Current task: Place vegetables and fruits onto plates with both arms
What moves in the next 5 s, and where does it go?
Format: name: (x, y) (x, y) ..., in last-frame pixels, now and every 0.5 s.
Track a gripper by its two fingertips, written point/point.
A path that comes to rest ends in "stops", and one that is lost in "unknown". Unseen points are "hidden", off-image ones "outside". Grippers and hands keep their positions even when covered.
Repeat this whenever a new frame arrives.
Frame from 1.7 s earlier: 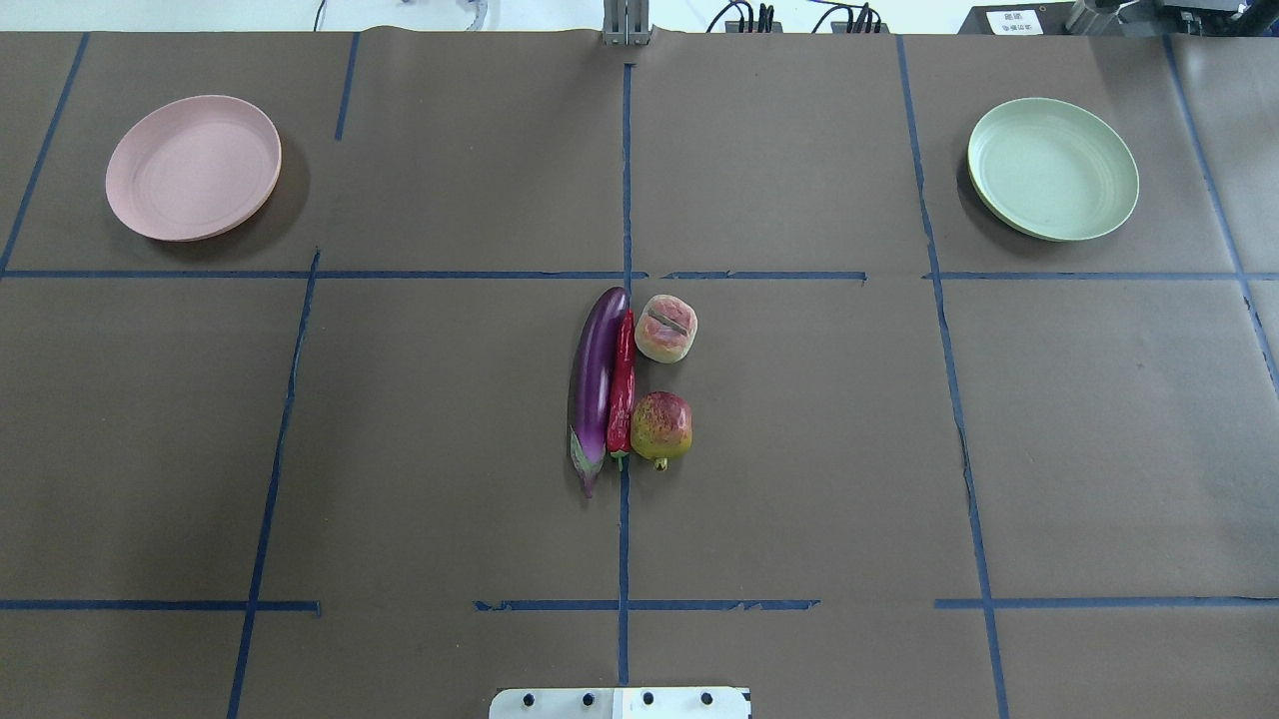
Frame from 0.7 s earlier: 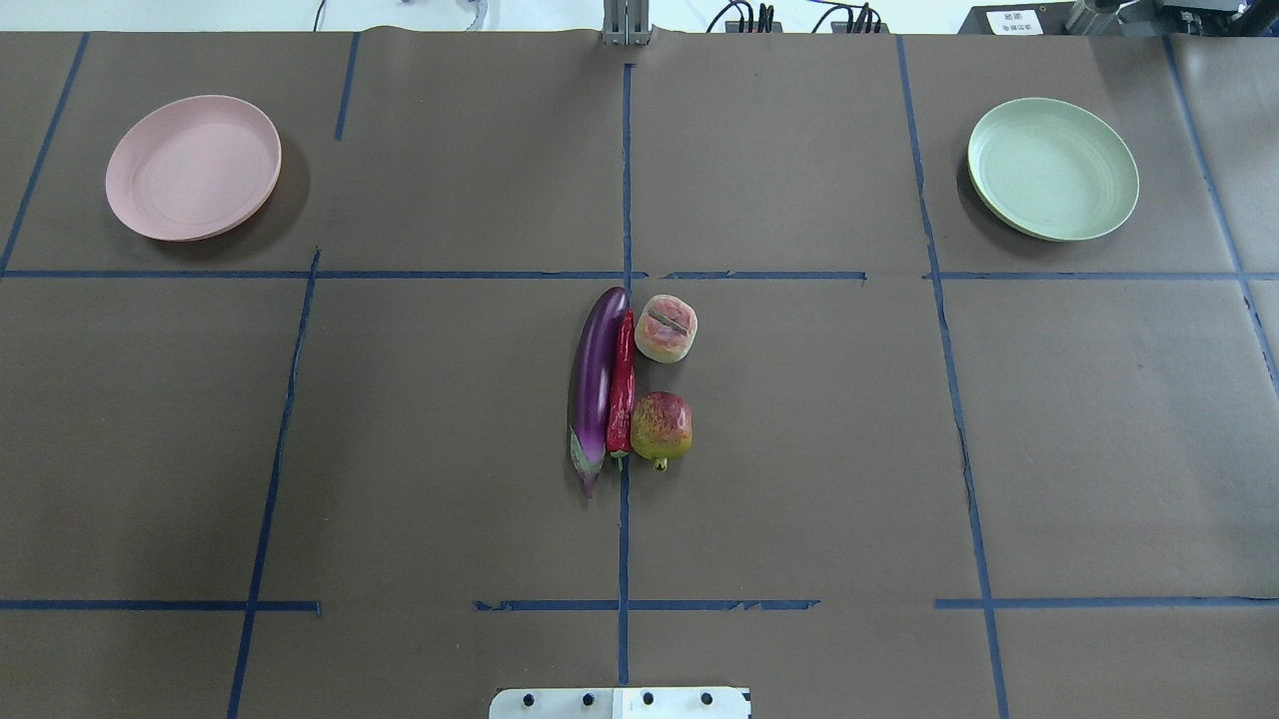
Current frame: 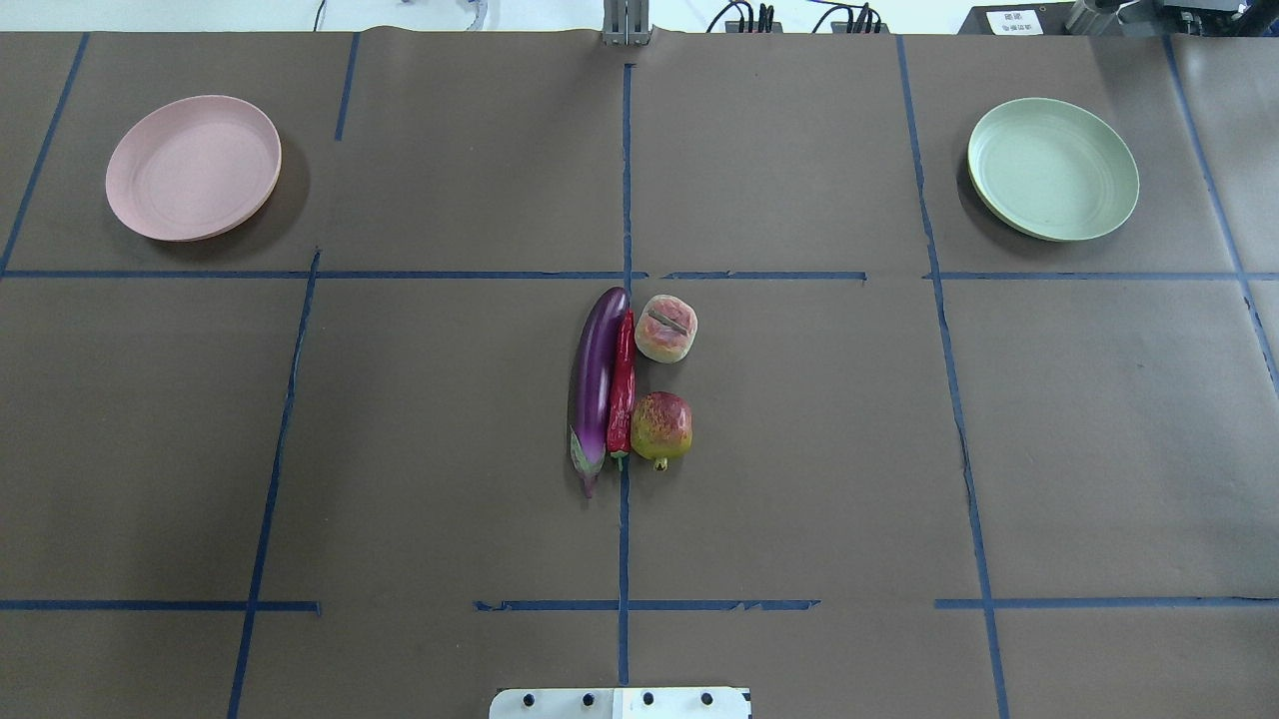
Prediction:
red-green pomegranate: (661, 427) (661, 427) (661, 427) (661, 427) (661, 427) (661, 427) (661, 427) (709, 409) (815, 358) (1020, 203) (1105, 132)
robot's left gripper: outside outside outside outside outside outside outside outside outside outside/(20, 260) (241, 272)/(304, 292)
robot's right gripper: outside (1104, 258)/(1181, 261) (827, 286)/(907, 301) (674, 364)/(756, 378) (625, 391)/(704, 402) (625, 413)/(701, 420) (629, 424)/(702, 429) (643, 422)/(702, 427) (780, 355)/(849, 361) (988, 202)/(1059, 194) (1085, 132)/(1145, 122)

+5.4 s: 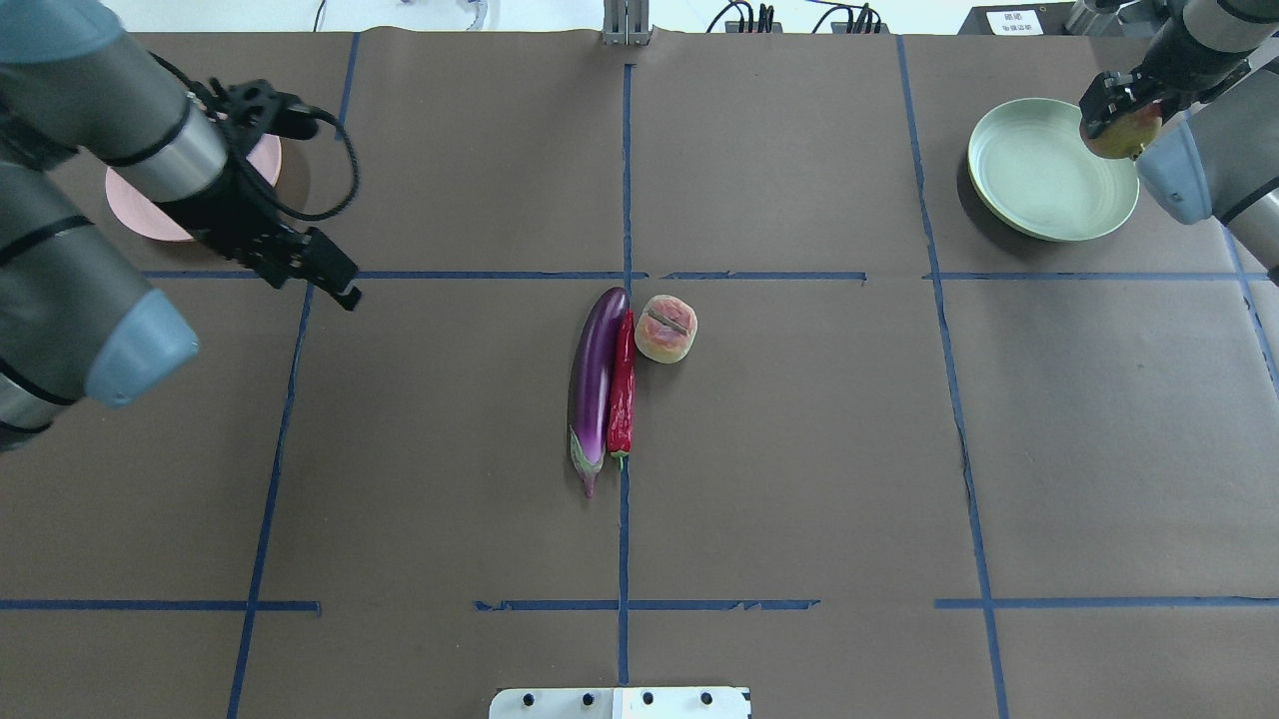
purple eggplant: (596, 385) (596, 385) (596, 385) (590, 385) (577, 347) (394, 225) (232, 162) (133, 155) (128, 171) (149, 174) (159, 174)
red-green pomegranate: (1121, 126) (1102, 155) (1082, 184) (1077, 193) stops
robot's left gripper: (388, 320)/(455, 348) (502, 361)/(570, 386) (544, 391)/(607, 407) (562, 412)/(597, 420) (561, 394)/(582, 398) (394, 263)/(414, 263) (162, 169)/(183, 168) (116, 176)/(152, 175) (116, 167)/(174, 166) (109, 163)/(185, 162) (111, 161)/(187, 160)
robot's right gripper: (1090, 143)/(1147, 132) (1069, 171)/(1123, 160) (1059, 171)/(1129, 156) (1060, 170)/(1130, 156) (1054, 161)/(1125, 147) (954, 141)/(1026, 149) (785, 215)/(858, 239) (719, 266)/(794, 290) (675, 287)/(744, 318) (641, 295)/(703, 337) (639, 316)/(703, 351)

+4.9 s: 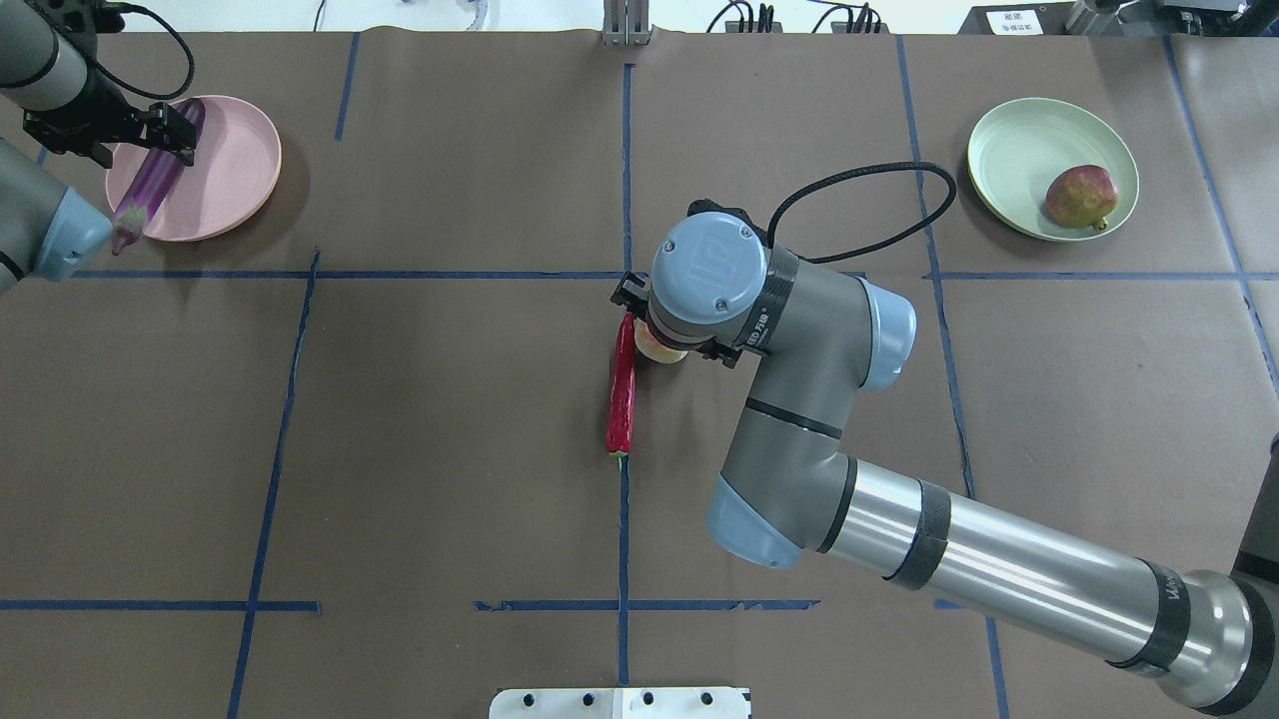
red chili pepper: (621, 389) (621, 389) (621, 389) (621, 389) (621, 389) (621, 389) (621, 389) (621, 389) (619, 389) (561, 342) (460, 253)
pale pink peach: (665, 328) (665, 328) (665, 328) (668, 326) (688, 315) (823, 214) (950, 138) (1024, 125) (1043, 133) stops
robot's left gripper: (111, 161)/(187, 160) (111, 161)/(187, 160) (110, 160)/(186, 159) (109, 156)/(186, 155) (141, 168)/(216, 162) (347, 261)/(416, 259) (481, 318)/(550, 327) (553, 348)/(622, 359) (583, 380)/(640, 390) (599, 388)/(622, 392) (558, 313)/(578, 313)
robot's right gripper: (640, 313)/(705, 349) (638, 331)/(703, 363) (635, 324)/(702, 353) (641, 327)/(705, 353) (662, 312)/(710, 330) (790, 198)/(841, 209) (957, 131)/(1011, 133) (1016, 131)/(1069, 132) (1011, 133)/(1083, 134) (1004, 130)/(1078, 132) (982, 115)/(1056, 119)

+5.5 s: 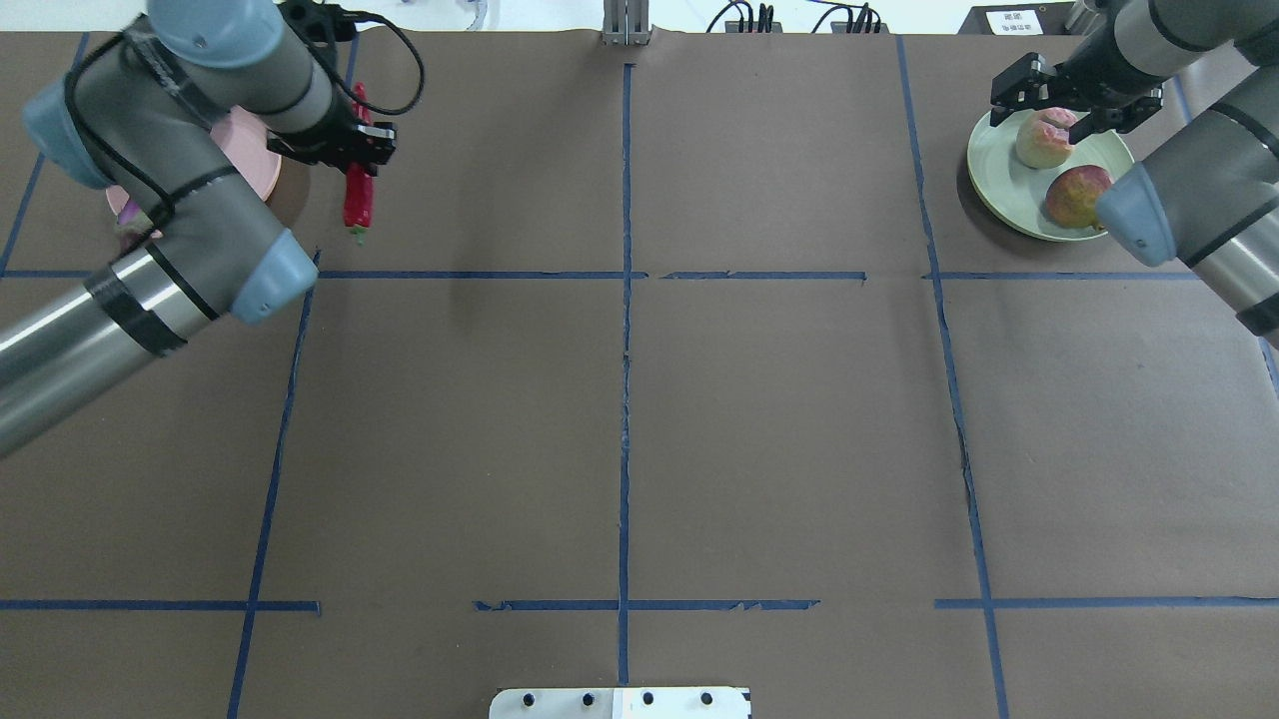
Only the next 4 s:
red chili pepper: (360, 164) (218, 142) (228, 172) stops
robot's left gripper: (353, 171)/(373, 171) (203, 145)/(223, 148) (185, 149)/(229, 155) (68, 116)/(131, 122) outside outside outside outside outside
robot's right gripper: (993, 121)/(1066, 137) (1017, 142)/(1090, 159) (1024, 146)/(1097, 163) (1159, 142)/(1231, 161) outside outside outside outside outside

